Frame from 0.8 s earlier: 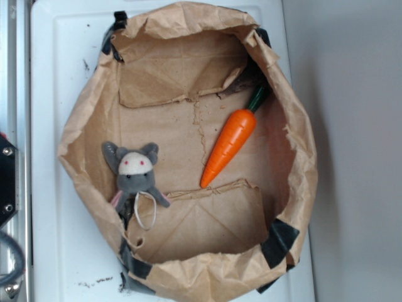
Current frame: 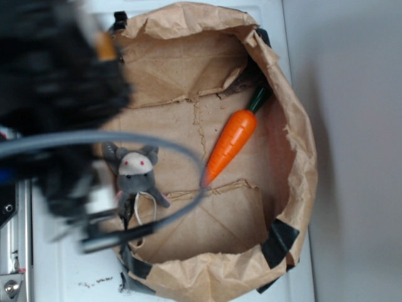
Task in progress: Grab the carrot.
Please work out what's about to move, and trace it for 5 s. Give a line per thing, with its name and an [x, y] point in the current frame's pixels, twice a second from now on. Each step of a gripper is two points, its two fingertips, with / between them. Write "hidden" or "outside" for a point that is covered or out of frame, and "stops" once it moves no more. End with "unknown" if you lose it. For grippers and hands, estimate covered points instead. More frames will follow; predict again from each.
orange toy carrot: [233, 138] [233, 138] [233, 138] [233, 138] [236, 139] [237, 136] [233, 134] [217, 138] stops
robot's right gripper: [70, 103]/[83, 196] [114, 100]/[131, 188] [161, 86]/[181, 156] [214, 108]/[229, 167] [250, 108]/[272, 156] [260, 111]/[275, 142] [271, 112]/[279, 127] [228, 130]/[239, 155] [219, 117]/[243, 170] [215, 114]/[237, 168] [212, 113]/[228, 161]

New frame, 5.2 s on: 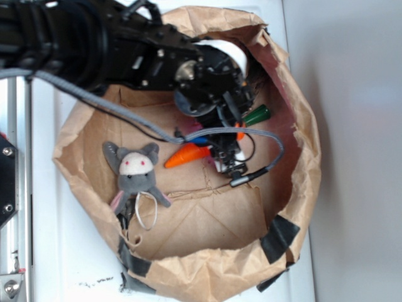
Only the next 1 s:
orange toy carrot: [218, 140] [212, 132] [199, 138]
gray plush bunny: [135, 174] [135, 174] [128, 177]
robot's right gripper: [220, 115]/[235, 162] [219, 116]/[233, 154] [207, 123]/[219, 160]

